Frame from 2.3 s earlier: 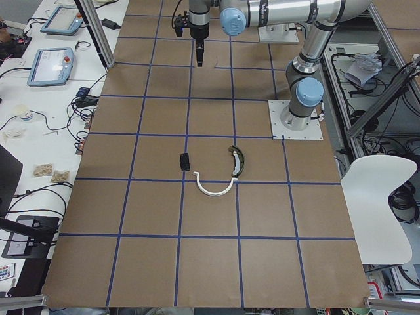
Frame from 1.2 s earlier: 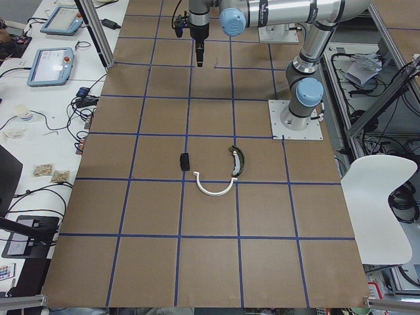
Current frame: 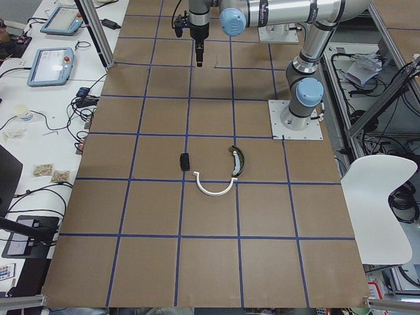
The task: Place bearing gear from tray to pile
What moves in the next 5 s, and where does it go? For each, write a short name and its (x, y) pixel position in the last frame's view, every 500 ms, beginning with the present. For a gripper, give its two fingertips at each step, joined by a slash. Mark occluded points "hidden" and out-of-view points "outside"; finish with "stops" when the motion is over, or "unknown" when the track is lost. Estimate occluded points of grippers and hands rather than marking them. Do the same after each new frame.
robot's left gripper: (200, 67)/(200, 54) (199, 67)/(199, 54) (198, 67)/(198, 54) (198, 67)/(198, 54) (198, 67)/(198, 54) (198, 67)/(198, 54) (198, 68)/(198, 55) (197, 70)/(197, 57) (187, 75)/(188, 62) (179, 73)/(181, 61) (177, 69)/(180, 58)
robot's right gripper: outside outside outside outside outside (190, 36)/(189, 34) (188, 60)/(188, 58) (189, 61)/(189, 56) (194, 33)/(191, 28) outside outside

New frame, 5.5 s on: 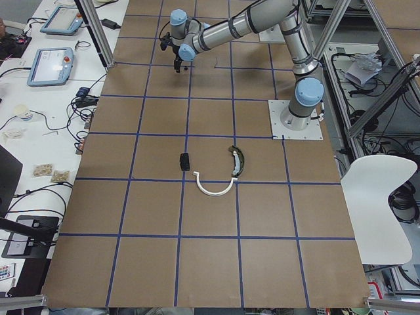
small black bearing gear: (186, 68) (186, 68) (186, 68) (186, 68) (182, 68) (179, 68) (178, 76) (186, 110) (193, 144) (202, 164) (206, 169)
robot's left gripper: (179, 73)/(182, 62) (182, 74)/(185, 63) (184, 74)/(187, 63) (186, 74)/(189, 64) (187, 73)/(189, 66) (185, 69)/(186, 66) (174, 77)/(175, 74) (174, 111)/(175, 108) (192, 147)/(193, 142) (206, 166)/(207, 162) (208, 170)/(208, 166)

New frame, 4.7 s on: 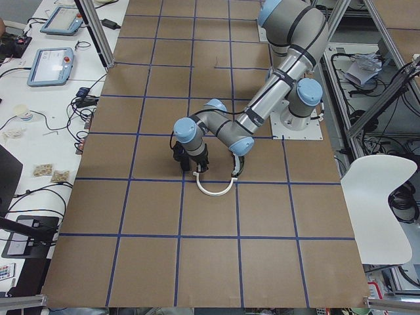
small black bearing gear: hidden hidden hidden (190, 54) hidden hidden (193, 73) stops
robot's left gripper: (207, 168)/(208, 164) (208, 171)/(209, 166) (207, 173)/(209, 159) (193, 164)/(198, 146) (176, 130)/(182, 116) (174, 104)/(179, 90) (178, 82)/(182, 70) (185, 75)/(189, 64) (187, 76)/(191, 65) (189, 78)/(193, 68) (190, 79)/(194, 70)
robot's right gripper: outside (201, 7)/(200, 5) (192, 43)/(192, 41) (191, 57)/(191, 55) (191, 55)/(193, 47) (193, 24)/(194, 15) outside outside outside outside outside

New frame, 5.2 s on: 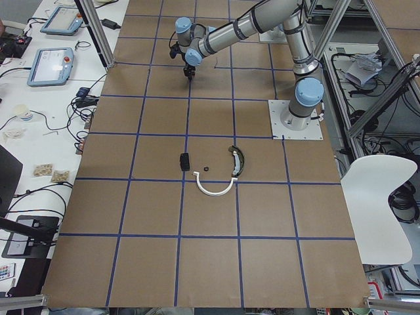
small black bearing gear: (193, 73) (192, 74) (185, 76) (177, 101) (186, 129) (200, 155) (203, 160) stops
robot's left gripper: (190, 79)/(194, 71) (191, 78)/(193, 73) (185, 77)/(186, 74) (173, 98)/(175, 95) (186, 143)/(187, 139) (200, 162)/(200, 158) (205, 165)/(205, 161) (206, 165)/(206, 161) (204, 168)/(206, 156) (200, 165)/(203, 148) (177, 128)/(180, 113)

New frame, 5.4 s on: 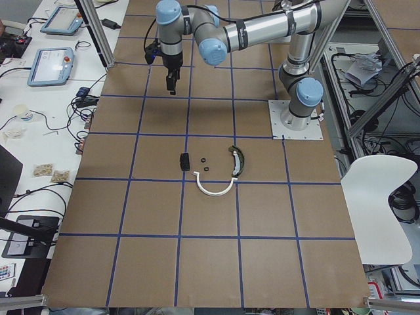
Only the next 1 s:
robot's left gripper: (174, 94)/(178, 80) (183, 73)/(186, 59) (194, 65)/(194, 51)

